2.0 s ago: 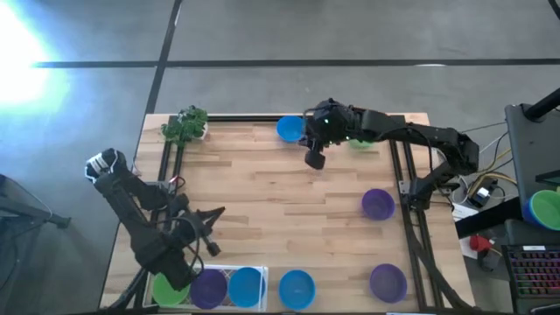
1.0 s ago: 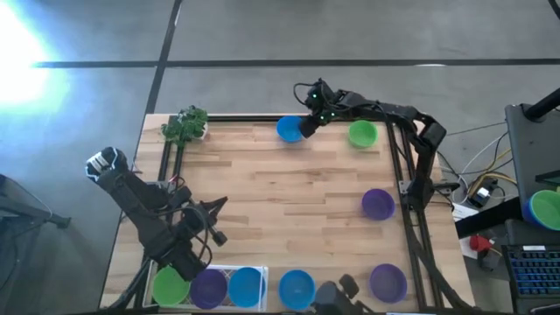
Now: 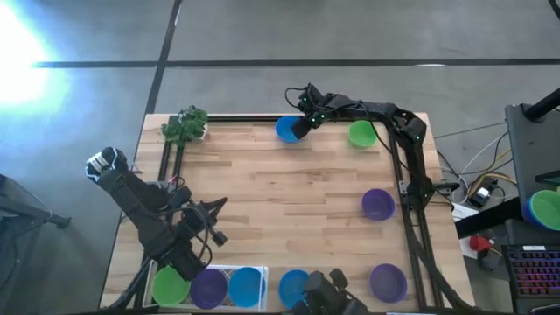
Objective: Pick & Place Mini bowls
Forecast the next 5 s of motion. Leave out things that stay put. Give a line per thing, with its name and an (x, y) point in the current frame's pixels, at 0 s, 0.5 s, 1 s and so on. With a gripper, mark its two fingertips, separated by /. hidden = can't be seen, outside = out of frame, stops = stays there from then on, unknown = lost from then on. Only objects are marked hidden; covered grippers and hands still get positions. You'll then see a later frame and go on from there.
blue mini bowl: (290, 129) (293, 134) (283, 144) (276, 181) (276, 193) stops
robot's left gripper: (227, 199)/(227, 199) (227, 199)/(227, 199) (227, 199)/(227, 199) (227, 199)/(227, 199) (226, 200)/(226, 200) (226, 200)/(226, 200) (227, 198)/(227, 198) (227, 174)/(227, 175) (232, 167)/(234, 168) (248, 165)/(251, 166) (257, 175)/(260, 177)
robot's right gripper: (300, 129)/(303, 127) (302, 126)/(302, 126) (289, 134)/(290, 134) (279, 170)/(279, 170) (278, 180)/(278, 180) (278, 181)/(279, 179) (281, 175)/(281, 170) (289, 161)/(290, 157) (293, 159)/(293, 154) (296, 161)/(297, 157) (296, 161)/(297, 157)

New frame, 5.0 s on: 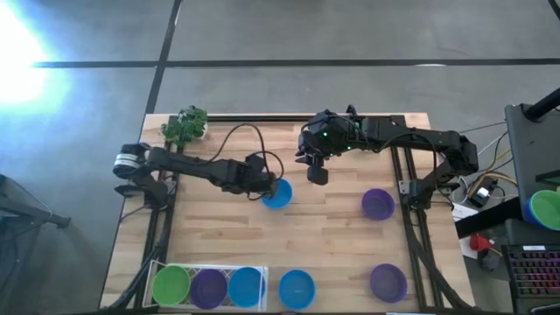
blue mini bowl: (276, 193) (276, 193) (277, 194) (278, 194) (272, 194) (267, 194) (260, 213) (252, 243) (244, 274) (243, 282) (244, 285)
robot's left gripper: (257, 175)/(260, 177) (262, 182)/(264, 183) (262, 185)/(264, 186) (264, 185)/(266, 187) (266, 186)/(266, 186) (258, 181)/(258, 181) (243, 191)/(243, 191) (234, 227)/(234, 227) (242, 255)/(242, 255) (246, 266)/(246, 266) (246, 268)/(246, 268)

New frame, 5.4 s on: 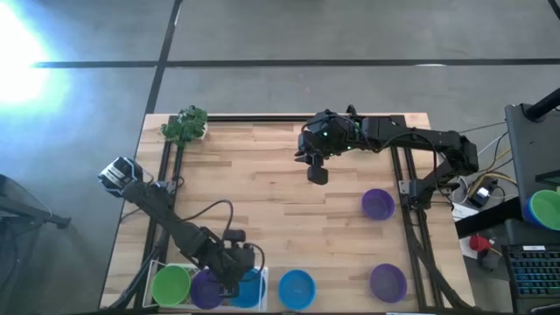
robot's left gripper: (249, 268)/(248, 270) (247, 267)/(247, 273) (246, 267)/(245, 273) (246, 272)/(246, 272) (247, 272)/(247, 272) (245, 268)/(245, 268) (248, 262)/(248, 262) (250, 260)/(250, 260) (247, 225)/(247, 225) (233, 193)/(233, 193) (226, 181)/(226, 181)
robot's right gripper: (296, 160)/(296, 157) (296, 160)/(296, 157) (296, 160)/(296, 157) (296, 160)/(296, 157) (296, 160)/(296, 157) (296, 160)/(296, 157) (296, 160)/(296, 157) (296, 160)/(296, 157) (301, 161)/(302, 157) (309, 143)/(310, 141) (319, 125)/(320, 123)

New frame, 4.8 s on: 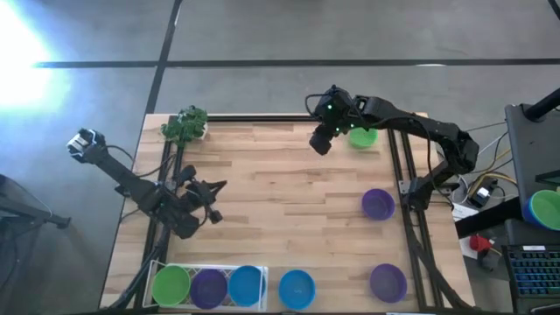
green mini bowl: (362, 134) (362, 134) (362, 134) (362, 134) (362, 134) (362, 134) (362, 134) (360, 135) (352, 135) (325, 141) (303, 165)
robot's right gripper: (314, 134)/(315, 132) (327, 117)/(330, 115) (343, 119)/(346, 118) (346, 127)/(352, 125) (348, 135)/(353, 133) (347, 138)/(352, 136) (346, 141)/(351, 139) (348, 144)/(349, 144) (338, 144)/(338, 144) (308, 153)/(308, 153) (299, 184)/(299, 184)

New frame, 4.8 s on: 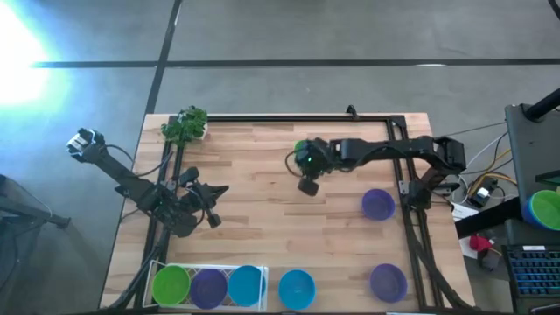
green mini bowl: (309, 154) (295, 182) (291, 187) (287, 192) (287, 192) (287, 192) (287, 192) (287, 192) (287, 192) (287, 192) (276, 194)
robot's left gripper: (228, 187)/(228, 187) (228, 187)/(228, 187) (228, 187)/(228, 187) (228, 187)/(228, 187) (229, 187)/(229, 187) (230, 187)/(232, 189) (250, 178)/(252, 182) (264, 176)/(267, 179) (271, 182)/(274, 185) stops
robot's right gripper: (301, 170)/(301, 170) (295, 198)/(295, 198) (291, 209)/(291, 209) (290, 209)/(290, 208) (290, 209)/(289, 203) (297, 199)/(296, 194) (311, 192)/(309, 187) (317, 189)/(316, 185) stops

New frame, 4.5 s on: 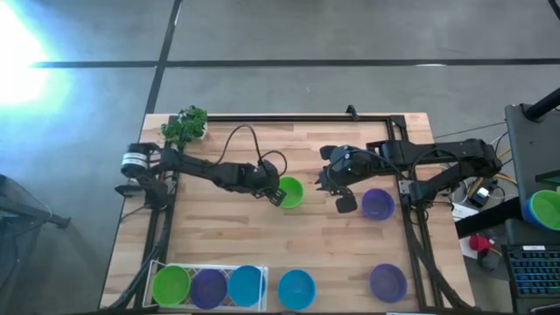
green mini bowl: (287, 192) (276, 194) (264, 195) (253, 197) (218, 232) (192, 261) (180, 276) (175, 282) (168, 285) stops
robot's left gripper: (272, 183)/(276, 186) (273, 186)/(275, 188) (272, 187)/(272, 187) (246, 182)/(246, 182) (219, 213)/(219, 213) (198, 244)/(198, 244) (188, 255)/(188, 255) (185, 263)/(185, 263) (179, 267)/(179, 267) stops

